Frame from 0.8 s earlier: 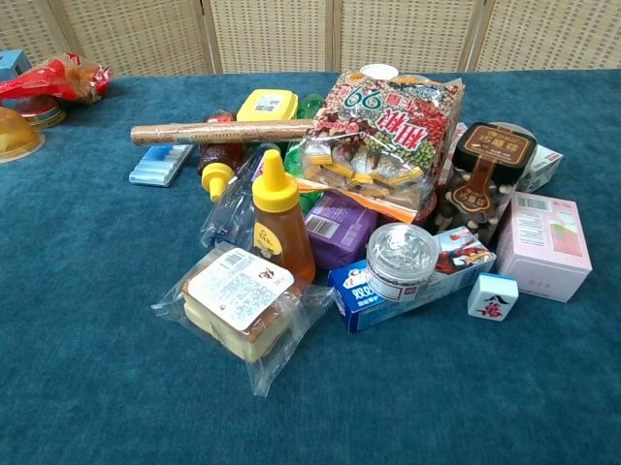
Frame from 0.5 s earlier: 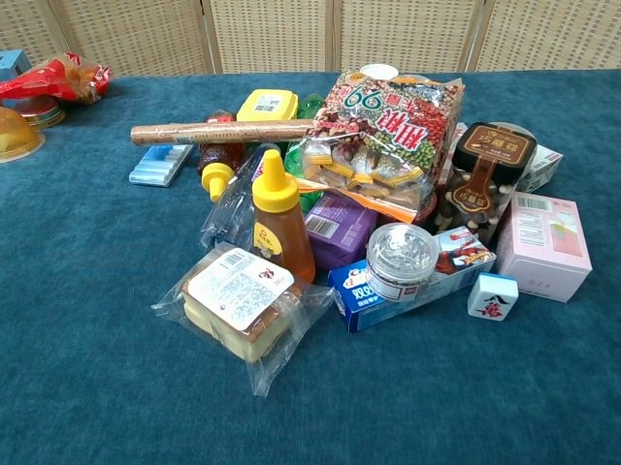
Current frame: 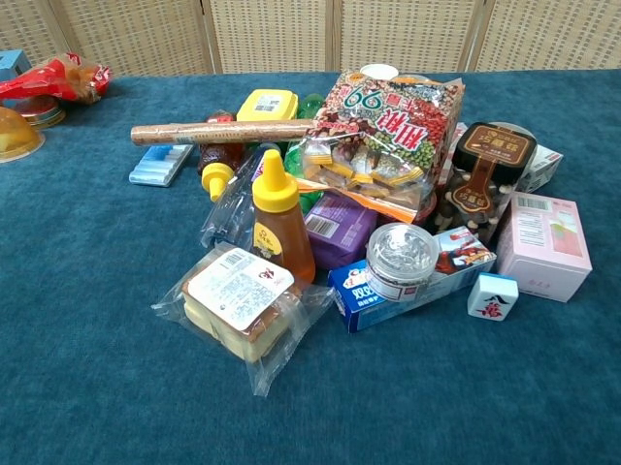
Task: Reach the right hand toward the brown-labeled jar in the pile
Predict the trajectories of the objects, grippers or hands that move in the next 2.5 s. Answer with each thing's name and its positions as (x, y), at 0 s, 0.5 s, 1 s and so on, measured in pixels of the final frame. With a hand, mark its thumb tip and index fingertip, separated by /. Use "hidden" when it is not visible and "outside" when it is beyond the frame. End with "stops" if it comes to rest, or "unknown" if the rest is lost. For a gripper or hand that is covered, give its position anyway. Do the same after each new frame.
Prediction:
brown-labeled chocolate snack jar: (483, 182) (483, 182) (481, 181) (482, 182) (487, 160) (490, 141)
right robot hand: outside (524, 211)/(521, 114) (491, 211)/(493, 118) (478, 208)/(483, 107) (485, 178)/(502, 87) (490, 153)/(516, 71)

